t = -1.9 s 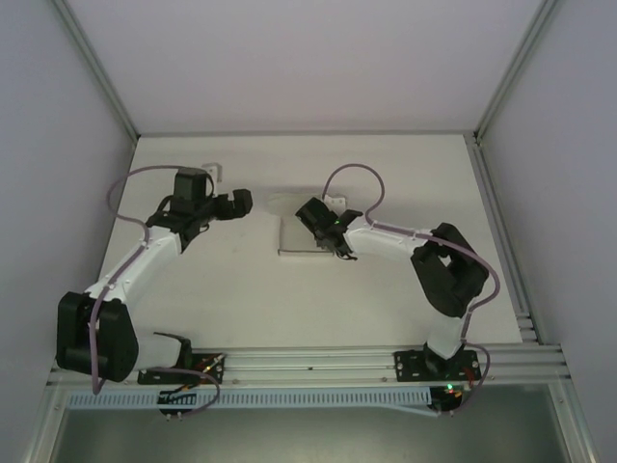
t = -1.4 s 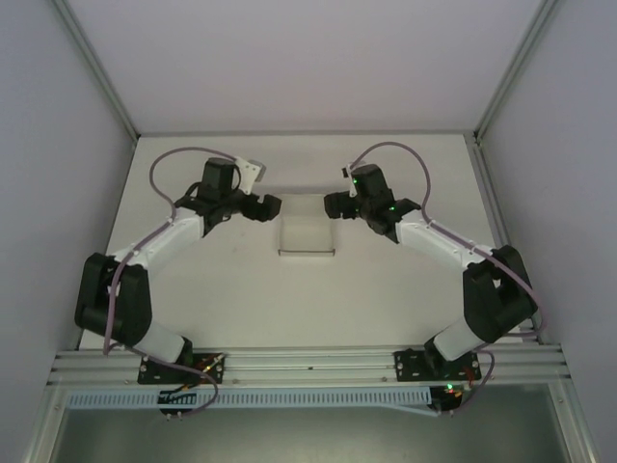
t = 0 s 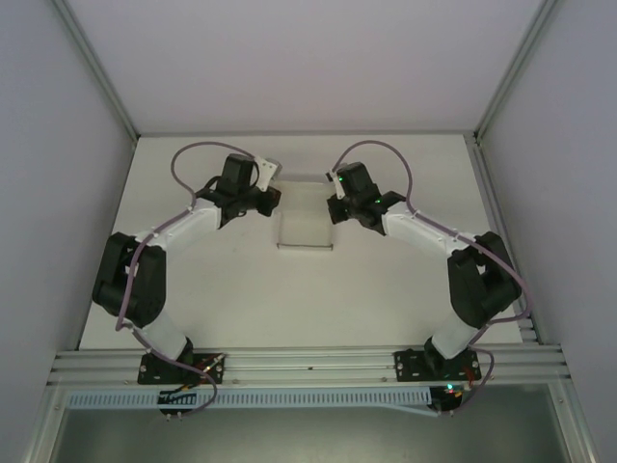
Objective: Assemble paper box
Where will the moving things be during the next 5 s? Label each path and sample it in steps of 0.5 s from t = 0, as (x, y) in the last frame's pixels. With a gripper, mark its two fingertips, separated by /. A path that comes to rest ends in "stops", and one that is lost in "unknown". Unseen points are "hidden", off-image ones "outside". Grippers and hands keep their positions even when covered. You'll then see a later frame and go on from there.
white paper box: (305, 213) (304, 200) (304, 195) (307, 206) (305, 221) (303, 228) (305, 229) (306, 230) stops
robot's left gripper: (280, 193)/(280, 193) (281, 173)/(281, 173) (285, 185)/(285, 185) (287, 202)/(287, 202) (283, 213)/(300, 216) (273, 220)/(300, 226) (263, 196)/(294, 202) (262, 194)/(292, 194) (274, 227)/(292, 227) (284, 229)/(290, 228) (278, 229)/(280, 228)
robot's right gripper: (333, 198)/(333, 198) (328, 174)/(328, 174) (330, 189)/(331, 189) (333, 204)/(333, 204) (327, 214)/(333, 213) (319, 225)/(339, 220) (317, 217)/(351, 206) (322, 191)/(355, 190) (324, 227)/(353, 226) (325, 229)/(352, 228) (323, 205)/(351, 212)

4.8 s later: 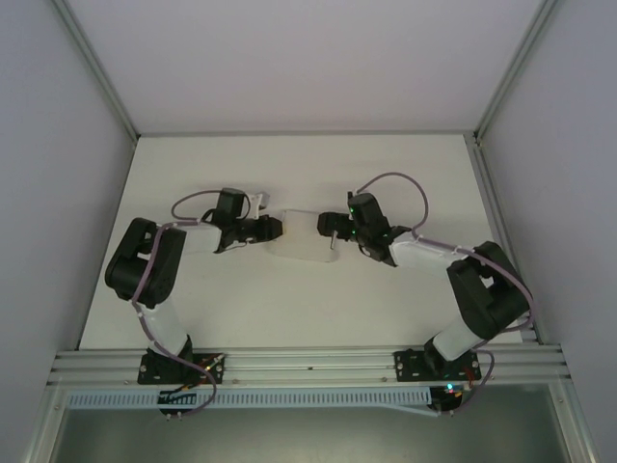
white paper box: (306, 235) (301, 234) (298, 232) (298, 228) (309, 223) (325, 224) (331, 228) (326, 233) (318, 240) (310, 247) (309, 249)
robot's left gripper: (281, 228)/(285, 228) (275, 229)/(277, 228) (275, 228)/(275, 228) (273, 226)/(277, 224) (276, 179)/(300, 195) (310, 213)/(325, 248) (309, 218)/(320, 249) (313, 225)/(318, 238) (298, 226)/(301, 240) (296, 246)/(298, 259) (298, 242)/(300, 256)
robot's right gripper: (323, 217)/(353, 219) (320, 214)/(345, 225) (310, 220)/(327, 231) (310, 218)/(317, 223) (320, 211)/(327, 218) (337, 214)/(344, 225) (340, 214)/(345, 226) (339, 216)/(348, 236) (385, 178)/(410, 189) (345, 218)/(367, 210) (335, 231)/(346, 224)

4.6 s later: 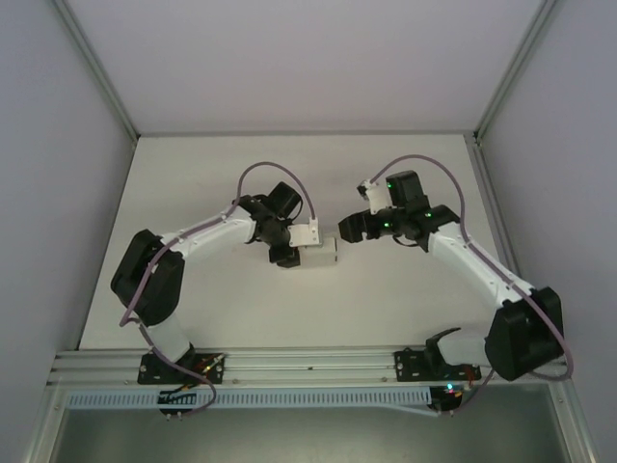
robot's left gripper: (296, 246)/(298, 259) (298, 242)/(300, 256) (298, 241)/(300, 256) (298, 240)/(301, 254) (300, 233)/(305, 253) (279, 214)/(296, 241) (274, 228)/(278, 233) (275, 228)/(281, 233) (280, 231)/(281, 231) (284, 234)/(284, 234) (287, 235)/(287, 235)
robot's right gripper: (340, 225)/(360, 216) (335, 231)/(346, 224) (336, 229)/(337, 229) (334, 227)/(334, 227) (336, 226)/(336, 226) (335, 228)/(335, 228) (335, 228)/(335, 228) (336, 229)/(337, 229) stops

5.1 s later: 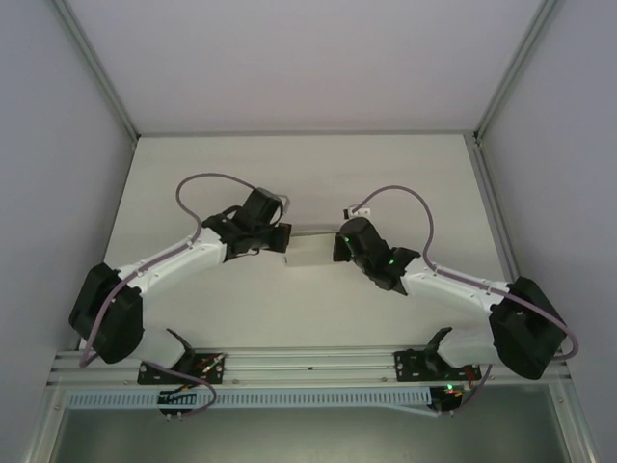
robot's left gripper: (287, 236)/(287, 236) (291, 243)/(291, 243) (286, 248)/(304, 254) (273, 237)/(306, 248) (265, 230)/(295, 231) (274, 238)/(296, 240) (289, 240)/(295, 241) (291, 241)/(294, 241) (292, 242)/(294, 242) (293, 236)/(295, 236) (280, 219)/(304, 224)
robot's right gripper: (339, 233)/(340, 233) (344, 241)/(344, 240) (335, 246)/(349, 242) (330, 241)/(356, 236) (341, 224)/(373, 224) (341, 238)/(368, 239) (341, 240)/(355, 242) (342, 241)/(348, 241) (343, 241)/(347, 240) (342, 234)/(347, 234) (338, 227)/(358, 230)

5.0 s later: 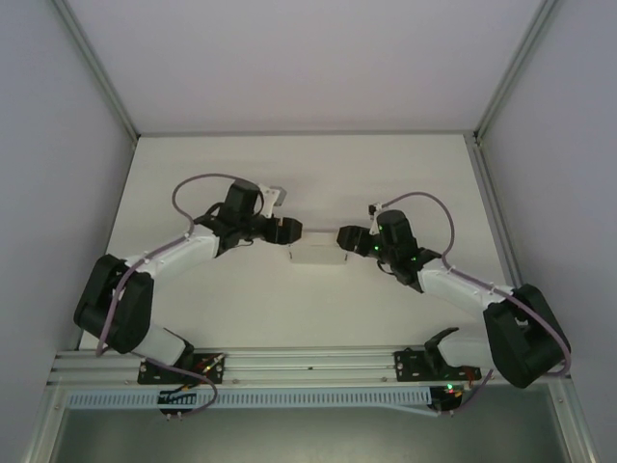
white paper box: (318, 246) (318, 246) (318, 246) (318, 246) (317, 218) (314, 208) (313, 217) stops
robot's left gripper: (282, 223)/(302, 227) (216, 176)/(249, 172) (180, 181)/(215, 172) (180, 184)/(215, 176) (179, 182)/(214, 175) (178, 186)/(213, 178) (177, 186)/(213, 179) (177, 186)/(213, 180) (172, 215)/(208, 213) (162, 218)/(197, 214) (169, 209)/(204, 207)
robot's right gripper: (339, 230)/(357, 232) (319, 221)/(342, 198) (313, 253)/(314, 218) (315, 254)/(313, 236) (315, 228)/(315, 215) (310, 205)/(309, 193) (313, 228)/(311, 203) (306, 237)/(311, 201) (392, 200)/(428, 192) (403, 215)/(437, 214) (416, 211)/(450, 216)

